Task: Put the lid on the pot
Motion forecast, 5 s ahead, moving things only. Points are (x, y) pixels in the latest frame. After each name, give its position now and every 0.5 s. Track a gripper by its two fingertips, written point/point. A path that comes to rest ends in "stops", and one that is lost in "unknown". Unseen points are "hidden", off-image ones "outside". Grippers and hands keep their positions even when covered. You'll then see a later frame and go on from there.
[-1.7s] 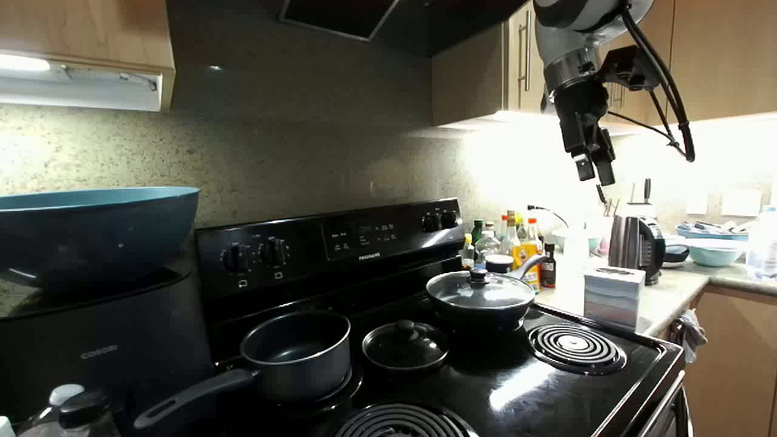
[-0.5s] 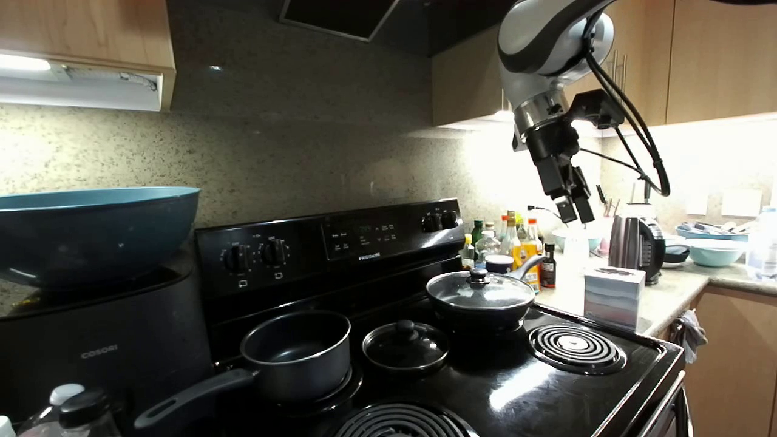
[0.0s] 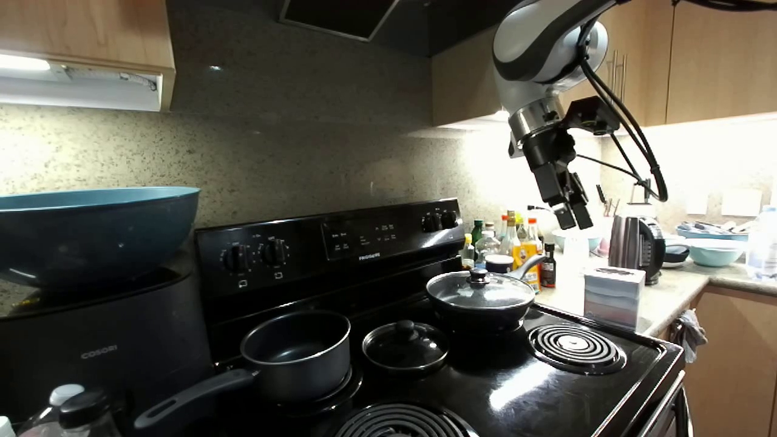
black robot gripper: (568, 227)/(586, 227) (544, 261)/(561, 260) (515, 290)/(531, 284) (466, 294)/(488, 286) (443, 296)/(467, 286) (433, 318)/(457, 308) (420, 336)/(445, 325) (409, 337)/(436, 326) (390, 334)/(421, 325) (390, 332)/(418, 324) (397, 334)/(413, 328)

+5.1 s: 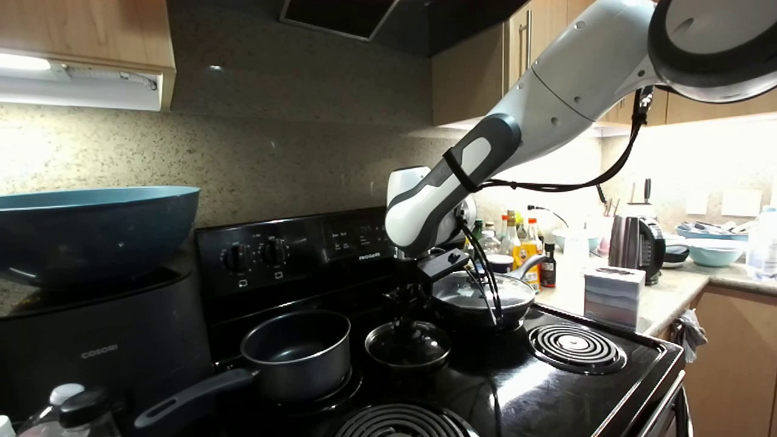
small glass lid with black knob: (408, 344) (411, 341) (410, 341) (409, 341) (391, 332) (383, 323) (377, 313) (367, 299) (349, 298) (322, 317) (294, 336)
dark grey saucepan: (283, 361) (283, 361) (283, 361) (283, 361) (278, 361) (274, 361) (270, 362) (261, 361) (255, 361) stops
black robot gripper: (398, 334)/(413, 329) (403, 331)/(415, 327) (402, 331)/(415, 327) (402, 331)/(414, 327) (384, 320)/(396, 316) (376, 311)/(388, 307) (370, 301)/(382, 297) (360, 287)/(373, 284) (344, 287)/(357, 283) (319, 305)/(332, 302) (293, 324)/(307, 320)

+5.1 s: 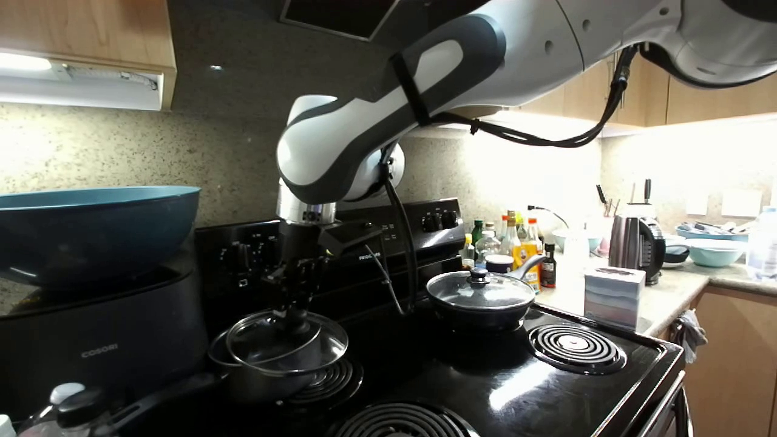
small glass lid with black knob: (287, 341) (263, 333) (262, 322) (273, 330) (288, 329) (299, 326) (302, 325) (297, 327) stops
dark grey saucepan: (251, 362) (251, 362) (251, 362) (259, 361) (272, 357) (283, 352) (287, 350) (283, 353) stops
black robot gripper: (287, 329)/(300, 325) (261, 320)/(274, 316) (257, 311)/(271, 307) (265, 319)/(278, 315) (282, 320)/(295, 316) (293, 317)/(306, 314) (296, 316)/(309, 312) (291, 317)/(305, 313) stops

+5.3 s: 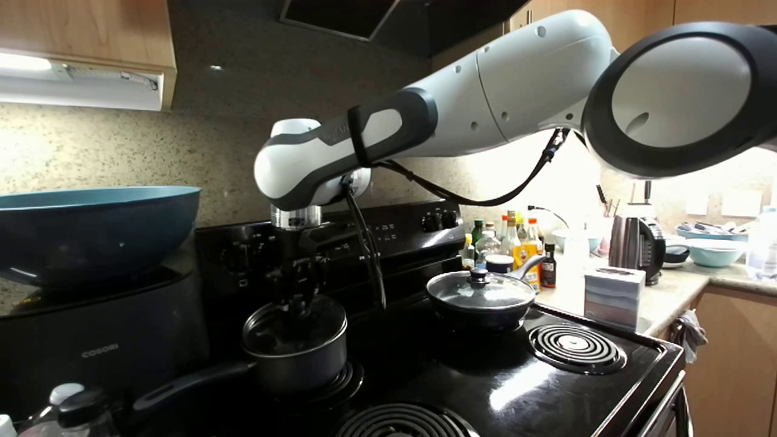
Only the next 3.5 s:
black robot gripper: (289, 316)/(302, 312) (296, 319)/(310, 316) (299, 320)/(312, 317) (298, 323)/(314, 319) (291, 328)/(323, 320) (278, 323)/(324, 314) (268, 307)/(316, 299) (261, 291)/(307, 284)

